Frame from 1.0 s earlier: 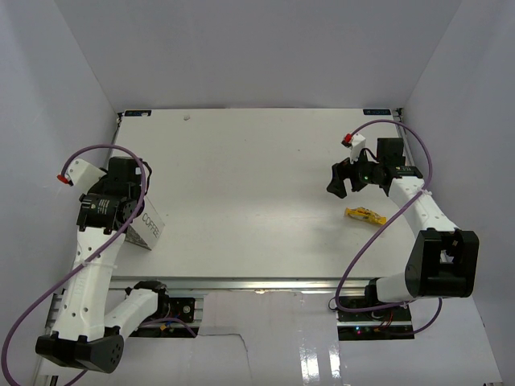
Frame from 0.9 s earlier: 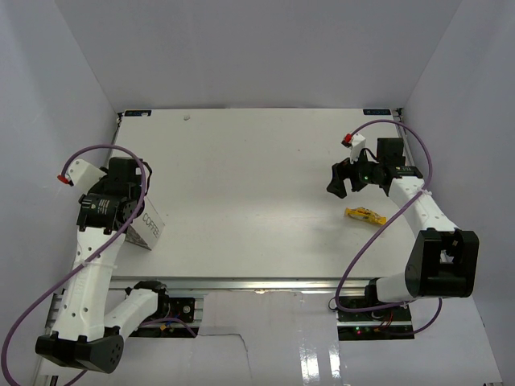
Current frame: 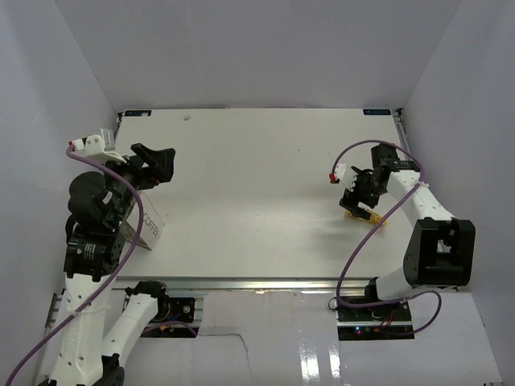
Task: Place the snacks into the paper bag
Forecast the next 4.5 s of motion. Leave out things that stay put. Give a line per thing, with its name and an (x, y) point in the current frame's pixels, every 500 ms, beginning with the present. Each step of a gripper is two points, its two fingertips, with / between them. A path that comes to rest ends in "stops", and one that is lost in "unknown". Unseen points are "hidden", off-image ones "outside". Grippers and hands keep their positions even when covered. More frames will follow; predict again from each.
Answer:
yellow snack packet: (365, 216) (366, 217) (328, 214) (239, 209) hidden (121, 205) (120, 206) (119, 207) hidden (117, 201)
robot's left gripper: (145, 154)/(172, 148) (144, 146)/(172, 144) (136, 124)/(165, 125) (131, 114)/(159, 119) (115, 127)/(138, 136) (119, 130)/(139, 137) (123, 133)/(141, 140) (140, 136)/(157, 145) (196, 162)/(212, 163) (216, 176)/(233, 180)
robot's right gripper: (354, 216)/(360, 193) (359, 224)/(362, 211) (335, 222)/(336, 218) (226, 207)/(224, 203) (127, 179)/(127, 174) (96, 183)/(97, 178) (100, 195)/(107, 169) (139, 198)/(142, 169) (325, 161)/(346, 148) (353, 178)/(380, 167)

